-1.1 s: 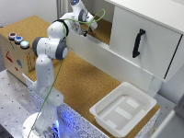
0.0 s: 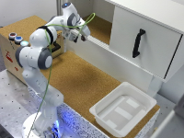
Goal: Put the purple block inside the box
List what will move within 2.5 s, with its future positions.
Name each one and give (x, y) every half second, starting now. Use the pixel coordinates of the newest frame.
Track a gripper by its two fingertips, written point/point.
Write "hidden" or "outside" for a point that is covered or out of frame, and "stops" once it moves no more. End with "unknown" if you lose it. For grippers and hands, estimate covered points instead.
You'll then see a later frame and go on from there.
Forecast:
purple block: (83, 39) (89, 49) (101, 63) (115, 78) (122, 90) (125, 101)
gripper: (86, 36)/(83, 34) (91, 46)/(89, 44) (103, 61)/(101, 58) (118, 76)/(117, 73) (121, 92)/(121, 89) (124, 101)/(125, 98)

